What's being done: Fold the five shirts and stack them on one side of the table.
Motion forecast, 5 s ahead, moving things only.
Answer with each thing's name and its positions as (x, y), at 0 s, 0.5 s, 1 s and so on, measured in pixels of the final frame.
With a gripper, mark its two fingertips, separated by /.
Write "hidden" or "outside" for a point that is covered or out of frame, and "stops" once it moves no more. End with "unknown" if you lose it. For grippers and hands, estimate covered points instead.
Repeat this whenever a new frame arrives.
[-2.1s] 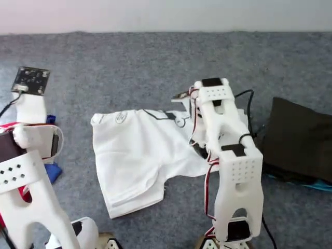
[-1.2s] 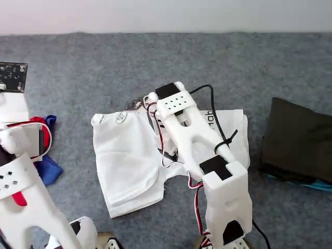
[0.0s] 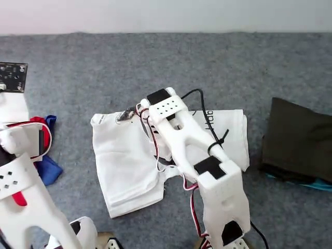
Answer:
left gripper: (27, 141)/(32, 141) (27, 141)/(32, 141) (29, 143)/(34, 143) (29, 143)/(34, 143) (29, 143)/(34, 143) outside outside outside outside outside (1, 171)/(6, 169)
right gripper: (169, 166)/(173, 163) (167, 167)/(171, 164) (158, 169)/(162, 167) (158, 171)/(162, 168) (160, 175)/(164, 173) (140, 171)/(144, 168) (120, 167)/(123, 163) (109, 202)/(112, 198) (112, 166)/(115, 162) (108, 142)/(112, 139) (103, 132)/(106, 128)

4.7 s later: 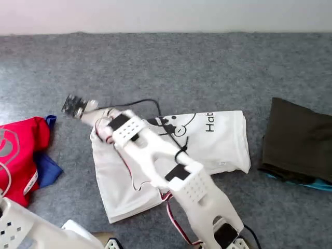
left gripper: outside (1, 171)/(6, 169) (53, 137)/(58, 137) (91, 123)/(96, 125) (98, 135)/(103, 136) (89, 130)/(94, 131) (54, 114)/(59, 114) (3, 140)/(7, 138) outside outside outside
right gripper: (105, 136)/(108, 132) (102, 129)/(105, 125) (165, 125)/(170, 122) (209, 117)/(213, 115) (231, 123)/(236, 122) (234, 122)/(239, 120) (213, 124)/(217, 122) (153, 168)/(158, 164) (126, 204)/(131, 195) (123, 203)/(127, 195) (120, 176)/(123, 170)

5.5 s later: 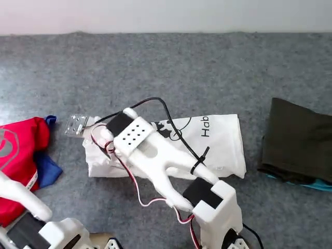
right gripper: (117, 148)/(120, 145) (111, 152)/(113, 149) (106, 155)/(109, 151) (109, 149)/(112, 145) (112, 143)/(115, 140) (108, 139)/(111, 135) (100, 156)/(103, 153) (113, 153)/(117, 150) (140, 159)/(144, 156) (153, 162)/(156, 159) (154, 161)/(158, 158)

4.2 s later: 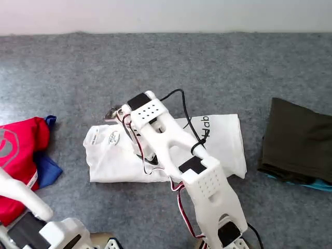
white printed T-shirt: (165, 150) (165, 150) (165, 150) (165, 150) (165, 150) (163, 150) (160, 150) (151, 150) (133, 151) (126, 151) (126, 151)
left gripper: outside outside outside (6, 147)/(11, 145) (10, 147)/(16, 145) (13, 147)/(18, 146) (15, 148)/(20, 146) (12, 150)/(17, 149) (4, 155)/(9, 153) outside outside
right gripper: (151, 163)/(155, 160) (153, 162)/(157, 159) (155, 161)/(159, 158) (190, 144)/(196, 141) (221, 142)/(234, 140) (218, 139)/(229, 137) (208, 135)/(215, 133) (182, 133)/(186, 131) (131, 135)/(136, 132) (109, 141)/(113, 137) (106, 150)/(110, 147)

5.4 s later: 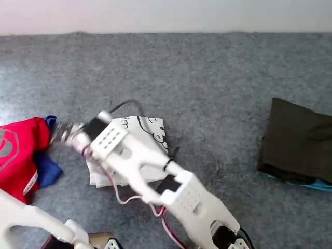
white printed T-shirt: (126, 151) (125, 151) (123, 151) (123, 151) (123, 152) (124, 152) (124, 152) (124, 152) (125, 153) (125, 153) (141, 153)
right gripper: (104, 158)/(107, 154) (93, 150)/(96, 147) (99, 159)/(102, 155) (93, 150)/(96, 146) (123, 146)/(127, 142) (144, 165)/(148, 162) (139, 155)/(148, 150) (146, 165)/(169, 158) (147, 168)/(179, 162) (150, 168)/(160, 165) (174, 161)/(179, 159)

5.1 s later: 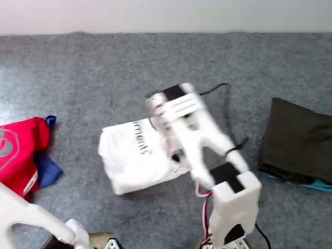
white printed T-shirt: (145, 153) (181, 140) (184, 135) (184, 135) (184, 135) (184, 135) (182, 138) stops
right gripper: (180, 160)/(184, 157) (217, 129)/(218, 125) (220, 122)/(222, 108) (211, 133)/(215, 126) (195, 153)/(200, 150) (187, 158)/(191, 156) (178, 163)/(182, 160) (183, 154)/(189, 152) (189, 139)/(202, 140) (189, 130)/(212, 137) (196, 132)/(222, 145)

